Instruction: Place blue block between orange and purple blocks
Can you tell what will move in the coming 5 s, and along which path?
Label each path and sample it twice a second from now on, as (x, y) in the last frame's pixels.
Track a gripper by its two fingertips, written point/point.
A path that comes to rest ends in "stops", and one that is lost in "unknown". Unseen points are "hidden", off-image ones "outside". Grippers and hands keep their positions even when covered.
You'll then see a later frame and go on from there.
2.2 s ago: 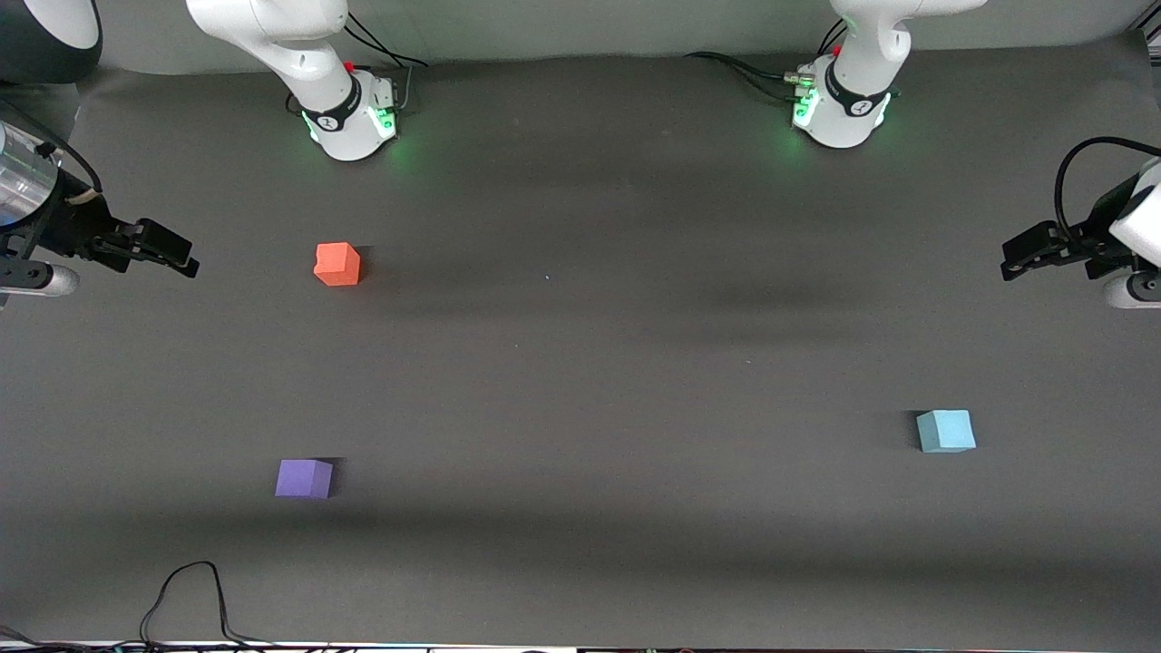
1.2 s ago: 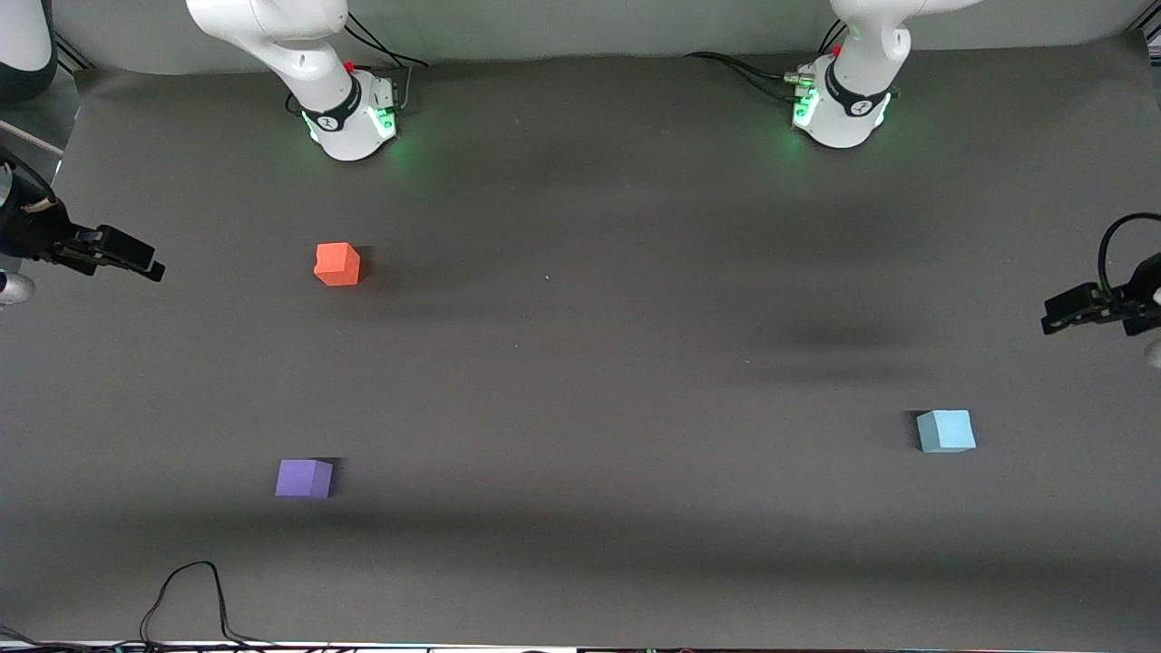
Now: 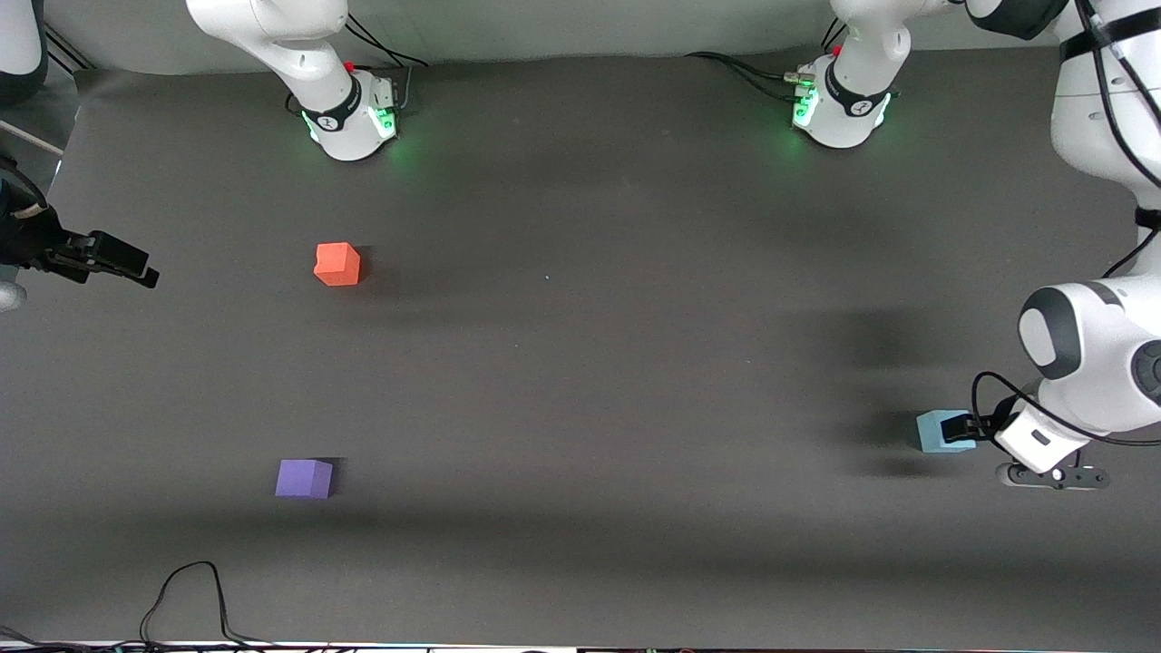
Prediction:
light blue block: (945, 430) (945, 430) (949, 432) (955, 433) (971, 423) (911, 384) (780, 359) hidden hidden hidden hidden
robot's left gripper: (948, 437)/(1003, 439) (933, 440)/(986, 442) (941, 441)/(975, 442) (944, 442)/(973, 443) (971, 438)/(1003, 439) (935, 404)/(972, 403) (710, 357)/(745, 353) (577, 326)/(607, 322) (545, 320)/(572, 318) (542, 324)/(575, 322) (553, 352)/(605, 345)
robot's right gripper: (90, 277)/(153, 282) (90, 284)/(150, 291) (98, 305)/(155, 312) (125, 327)/(180, 331) (100, 326)/(158, 324) (103, 323)/(166, 320) (107, 326)/(172, 322) (107, 326)/(171, 322) (109, 327)/(173, 323) (119, 333)/(181, 328) (118, 333)/(181, 328)

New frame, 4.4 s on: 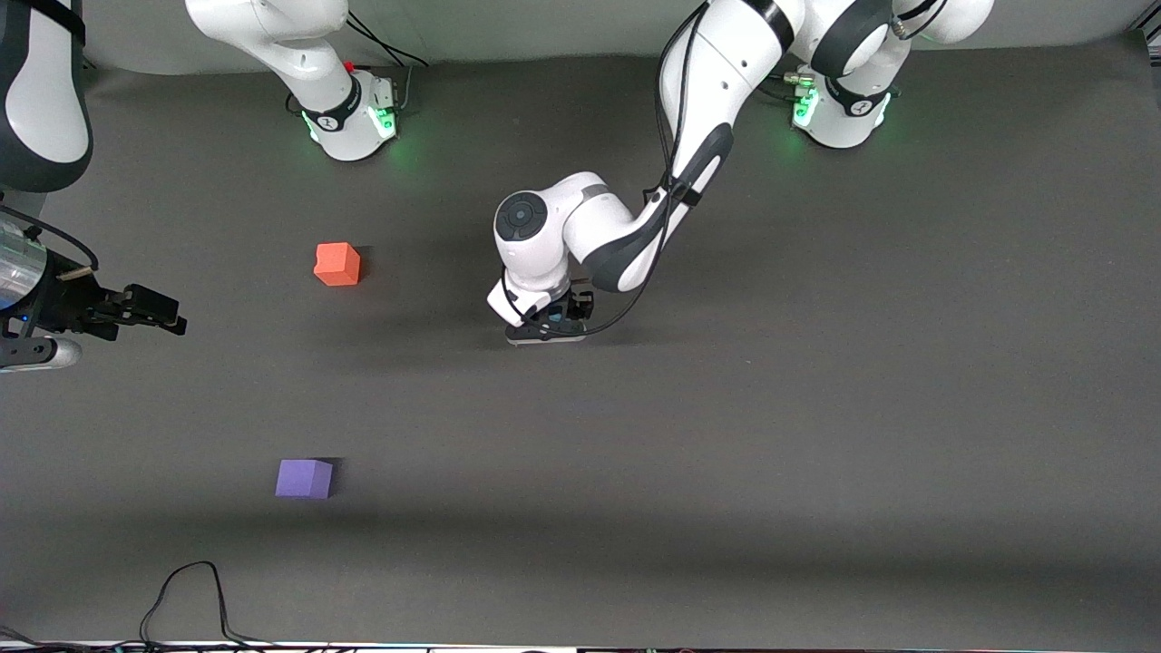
light blue block: hidden hidden (559, 317) (559, 317) (559, 317) (559, 317) (559, 317) (560, 319) (526, 333) (482, 350) (347, 378)
robot's left gripper: (544, 324)/(572, 322) (539, 342)/(589, 336) (664, 382)/(724, 372) (871, 378)/(935, 373) (995, 335)/(1066, 330) (1003, 310)/(1077, 305) (1009, 302)/(1085, 297) (1017, 303)/(1094, 297) (1008, 301)/(1086, 299) (996, 299)/(1073, 299) (987, 296)/(1064, 297)
robot's right gripper: (119, 333)/(181, 328) (118, 333)/(181, 328) (125, 335)/(187, 330) (211, 338)/(272, 324) (377, 340)/(436, 330) (494, 338)/(548, 329) (528, 324)/(576, 314) (535, 321)/(580, 310) (536, 325)/(563, 319) (496, 340)/(525, 336) (324, 382)/(357, 377)

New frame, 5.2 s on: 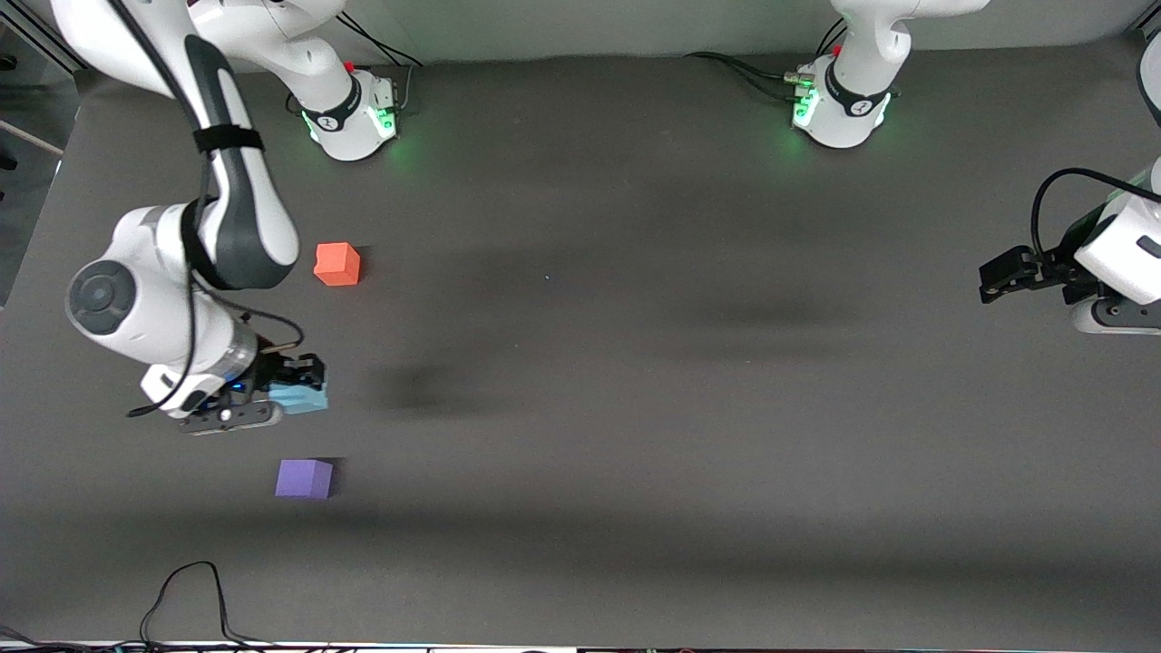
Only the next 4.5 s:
light blue block: (297, 388) (286, 383) (305, 377) (323, 375) stops
robot's right gripper: (288, 389)/(320, 384) (274, 383)/(302, 381) (293, 377)/(320, 376) (313, 375)/(338, 374) (307, 373)/(341, 372) (277, 376)/(323, 372) (189, 362)/(242, 350) (134, 334)/(195, 320) (165, 327)/(226, 313) (147, 319)/(213, 305)

